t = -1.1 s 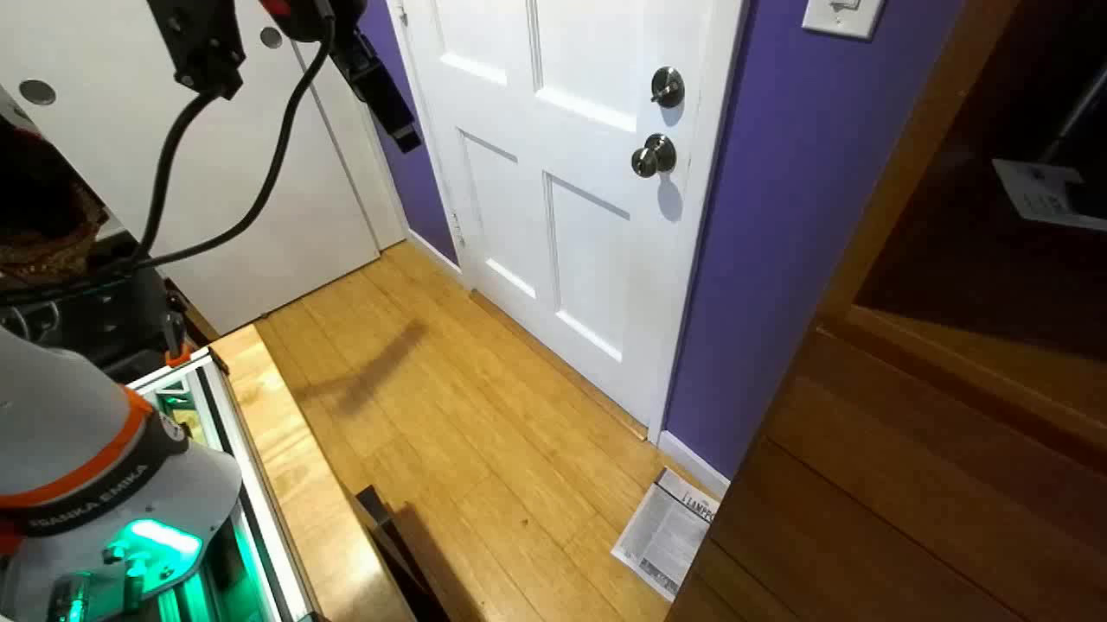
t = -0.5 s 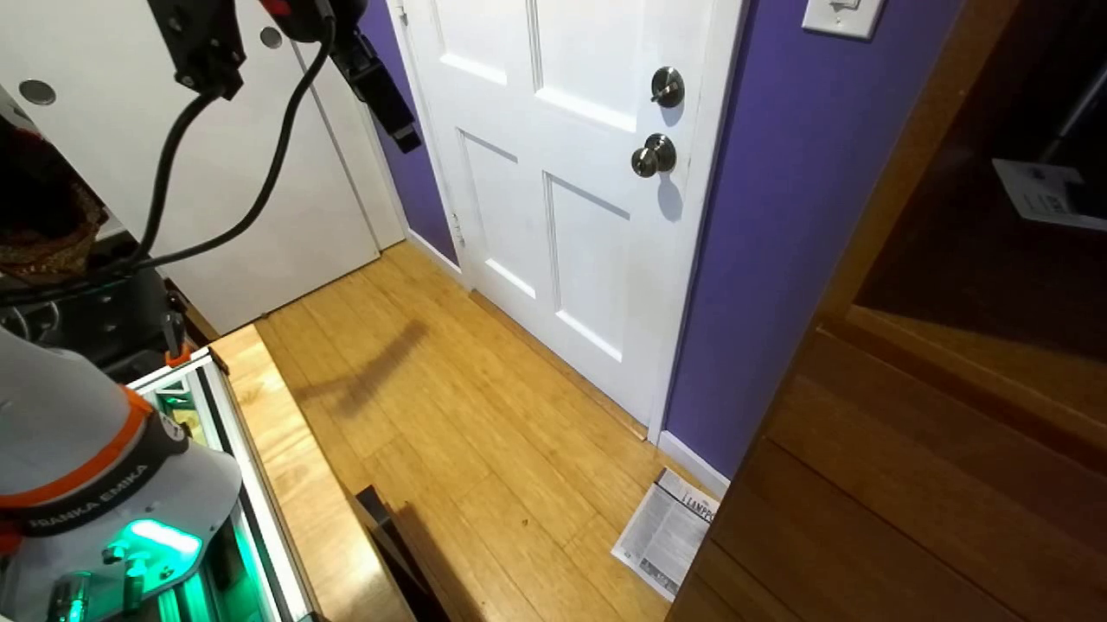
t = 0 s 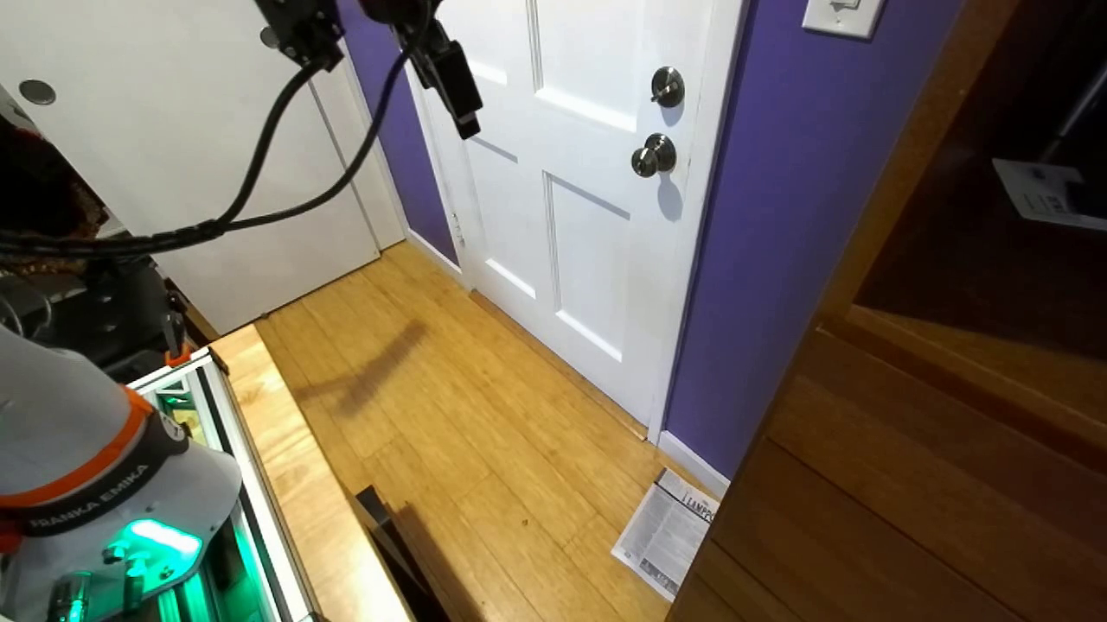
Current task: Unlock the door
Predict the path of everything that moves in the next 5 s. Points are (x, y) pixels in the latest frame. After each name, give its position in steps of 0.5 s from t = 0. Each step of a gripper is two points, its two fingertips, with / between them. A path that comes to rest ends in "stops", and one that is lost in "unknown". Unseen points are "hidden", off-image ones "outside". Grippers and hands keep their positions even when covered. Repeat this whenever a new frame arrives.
gripper: (471, 136)/(435, 91) (571, 100)/(550, 79) (625, 85)/(625, 85) (651, 92)/(651, 91) (659, 91)/(658, 90) (658, 107)/(657, 107) (666, 108)/(666, 107) (666, 104)/(666, 103) (668, 98)/(668, 97) stops

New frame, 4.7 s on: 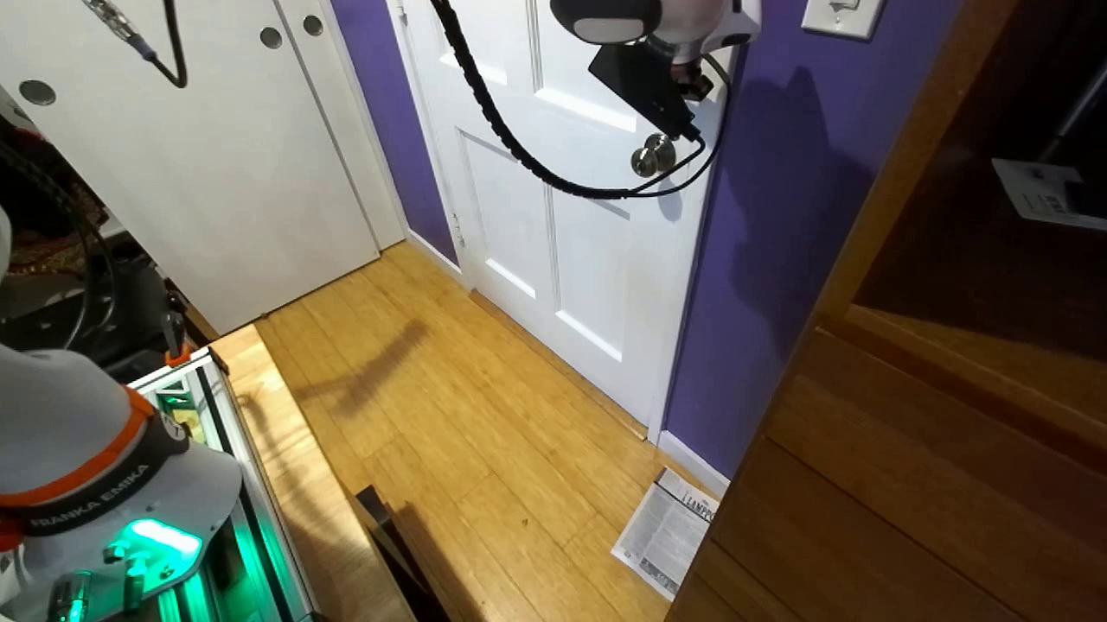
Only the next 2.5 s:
gripper: (667, 95)/(667, 95) (660, 91)/(660, 91) (659, 90)/(658, 89) (655, 77)/(654, 77) (629, 135)/(617, 125) (599, 138)/(573, 109)

